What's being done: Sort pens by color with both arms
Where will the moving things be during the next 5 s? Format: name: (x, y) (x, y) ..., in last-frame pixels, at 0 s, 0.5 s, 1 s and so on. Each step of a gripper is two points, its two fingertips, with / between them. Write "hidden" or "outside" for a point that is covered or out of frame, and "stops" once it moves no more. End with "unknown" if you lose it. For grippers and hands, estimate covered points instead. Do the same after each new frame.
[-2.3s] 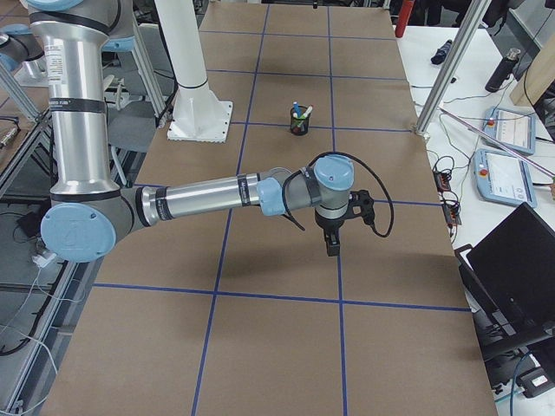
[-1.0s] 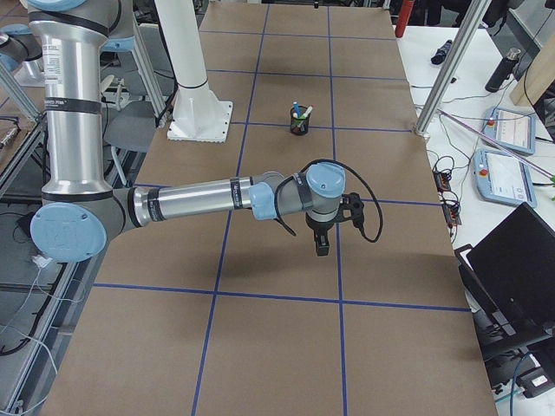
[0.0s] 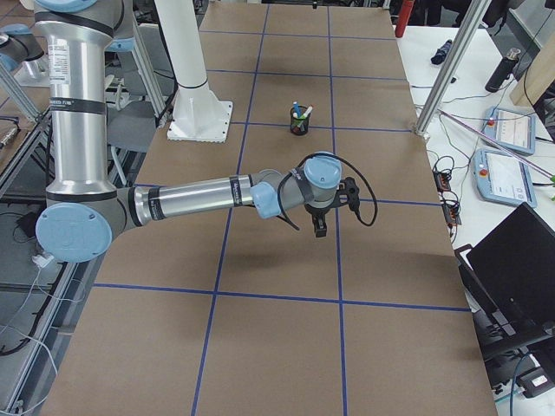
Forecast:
blue pen: (299, 115) hidden hidden (299, 115) (299, 115) (299, 115) (299, 113) (300, 108) (300, 103) (317, 106) (345, 116)
robot's right gripper: (315, 197)/(319, 223) (322, 146)/(322, 169) (317, 106)/(314, 125) (307, 90)/(302, 104) (303, 96)/(298, 107) (300, 100)/(296, 109) (298, 101)/(294, 109) (296, 104)/(295, 106) (293, 94)/(292, 97) (302, 75)/(300, 78) (329, 74)/(328, 78)

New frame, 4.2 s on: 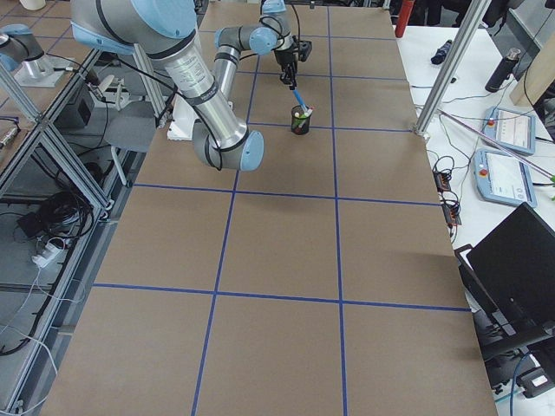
blue pen: (300, 101) (329, 110) (357, 120) (377, 129) (373, 138) (369, 146) (367, 153) stops
robot's left gripper: (311, 3)/(312, 8) (311, 3)/(312, 8) (312, 3)/(312, 8) (312, 2)/(312, 7) (312, 2)/(312, 7) (313, 2)/(312, 7) (316, 6)/(317, 11) (319, 32)/(323, 38) (318, 63)/(325, 71) (319, 83)/(328, 93) (310, 96)/(317, 105)
robot's right gripper: (294, 87)/(293, 90) (314, 68)/(312, 71) (343, 88)/(342, 91) (370, 125)/(370, 129) (364, 140)/(364, 143) (357, 147)/(358, 150) (354, 140)/(357, 151) (353, 142)/(357, 158) (358, 153)/(361, 171) (358, 163)/(360, 183) (357, 164)/(360, 185)

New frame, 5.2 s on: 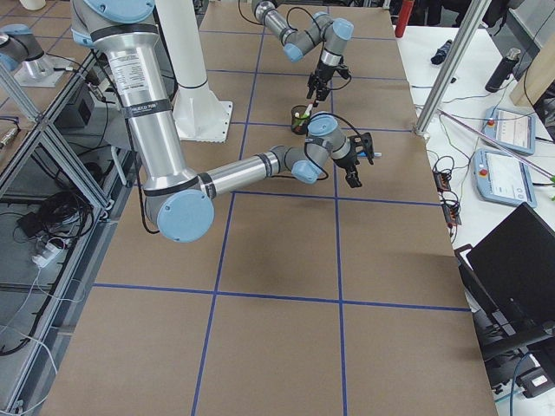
white marker with red cap: (304, 116) (304, 116) (306, 113) (320, 90) (341, 87) (357, 92) (366, 111) (372, 127) (368, 132) (363, 138) (361, 140)
robot's left gripper: (309, 99)/(314, 107) (309, 103)/(313, 109) (311, 105)/(312, 107) (327, 75)/(329, 76) (349, 56)/(351, 57) (353, 81)/(355, 81) (364, 107)/(366, 107) (366, 117)/(368, 117) (361, 110)/(366, 117) (356, 81)/(362, 86) (353, 51)/(361, 54)
robot's right gripper: (357, 165)/(360, 186) (357, 168)/(360, 188) (356, 169)/(359, 189) (357, 170)/(360, 190) (359, 171)/(362, 190) (361, 175)/(364, 195) (360, 178)/(363, 198) (360, 179)/(363, 199) (358, 175)/(361, 195) (339, 144)/(337, 164) (326, 113)/(322, 132)

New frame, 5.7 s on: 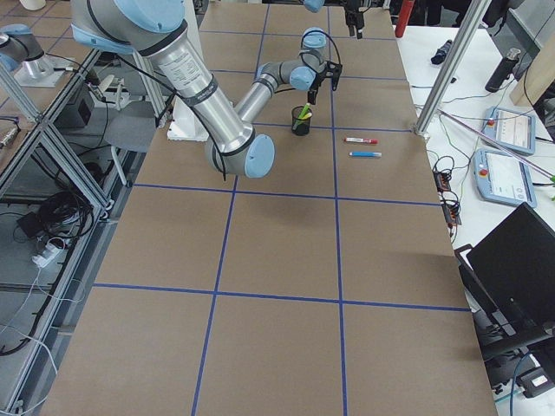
green pen: (302, 115) (302, 115) (302, 115) (302, 115) (302, 115) (302, 115) (302, 114) (309, 111) (338, 100) (367, 90) (383, 91)
robot's right gripper: (318, 88)/(313, 104) (312, 91)/(313, 104) (305, 98)/(309, 106) (305, 100)/(310, 106) (305, 102)/(309, 107) (306, 104)/(309, 108) (306, 106)/(308, 108) (311, 90)/(313, 92) (330, 68)/(331, 71) (365, 73)/(366, 76) (383, 80)/(384, 82)

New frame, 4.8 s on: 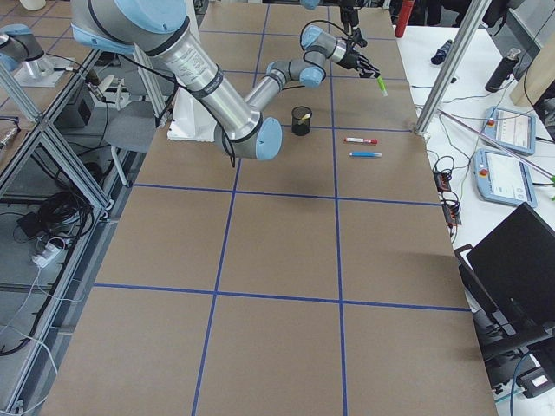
green pen: (382, 85) (385, 98) (376, 108) (365, 116) (355, 123) hidden hidden hidden hidden hidden hidden
robot's left gripper: (348, 33)/(354, 36) (345, 31)/(351, 34) (344, 31)/(350, 33) (344, 31)/(351, 33) (342, 37)/(351, 38) (329, 57)/(341, 61) (317, 82)/(331, 91) (311, 100)/(328, 109) (302, 107)/(316, 118) (304, 108)/(312, 117) (306, 110)/(311, 116)
robot's right gripper: (379, 73)/(379, 76) (382, 87)/(383, 89) (371, 98)/(372, 100) (360, 101)/(364, 106) (345, 99)/(353, 111) (355, 122)/(359, 140) (359, 149)/(358, 170) (359, 158)/(355, 180) stops

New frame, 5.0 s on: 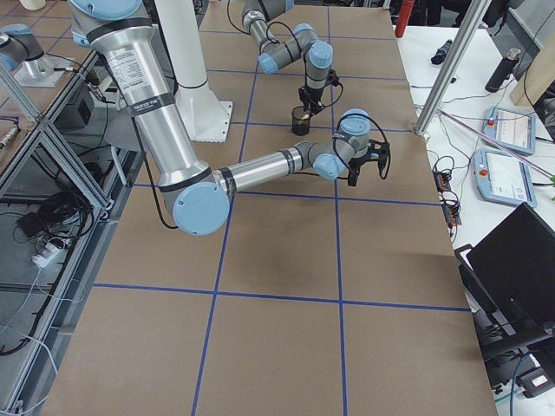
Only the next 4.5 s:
yellow pen: (302, 121) (302, 121) (303, 120) (304, 119) (305, 118) (313, 97) (322, 76) (350, 84) (354, 91) (357, 99)
robot's left gripper: (306, 110)/(311, 116) (304, 111)/(311, 117) (302, 112)/(308, 119) (303, 115)/(306, 118) (304, 112)/(307, 114) (307, 91)/(310, 94) (317, 65)/(319, 67) (342, 74)/(343, 75) (359, 88)/(360, 90) (356, 99)/(356, 101)
robot's right gripper: (359, 163)/(354, 184) (359, 164)/(354, 185) (358, 165)/(354, 186) (358, 165)/(354, 186) (359, 165)/(354, 186) (359, 164)/(354, 185) (361, 158)/(356, 179) (364, 150)/(361, 172) stops

